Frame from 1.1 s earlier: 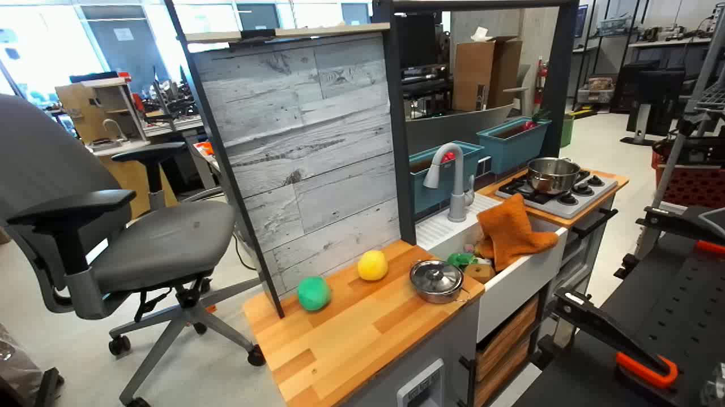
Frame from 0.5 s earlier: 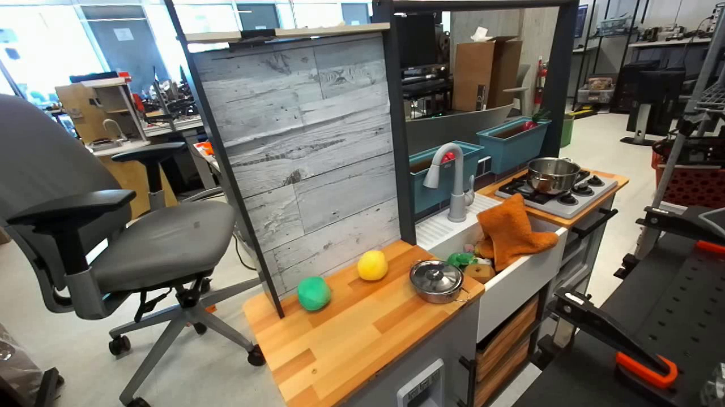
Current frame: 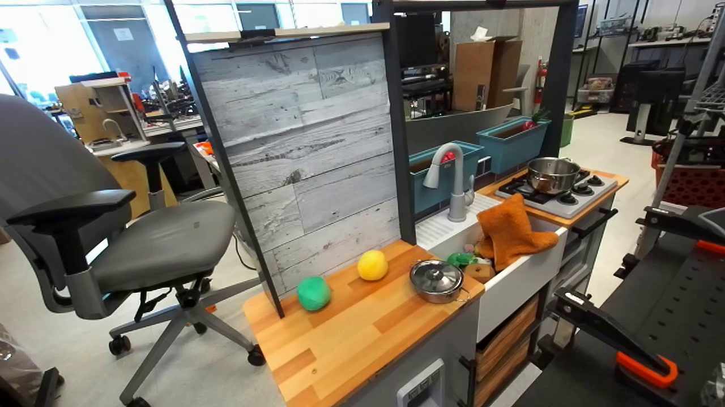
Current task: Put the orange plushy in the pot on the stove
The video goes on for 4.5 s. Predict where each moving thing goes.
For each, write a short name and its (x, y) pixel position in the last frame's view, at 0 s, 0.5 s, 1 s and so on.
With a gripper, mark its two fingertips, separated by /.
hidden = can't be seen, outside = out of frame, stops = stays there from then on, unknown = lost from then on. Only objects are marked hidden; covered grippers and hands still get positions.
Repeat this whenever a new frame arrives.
yellow plush ball: (373, 266) (373, 266) (373, 266) (373, 266) (374, 266) (382, 263) (385, 259) (381, 255) (377, 250) (374, 250)
gripper: (492, 10)/(430, 0) (439, 103)/(387, 107) (413, 150)/(369, 161) (397, 201)/(357, 218) (394, 228)/(360, 246) (422, 250)/(395, 270) (421, 248)/(396, 268) (409, 247)/(384, 266) (400, 237)/(376, 253) (371, 227)/(345, 240)

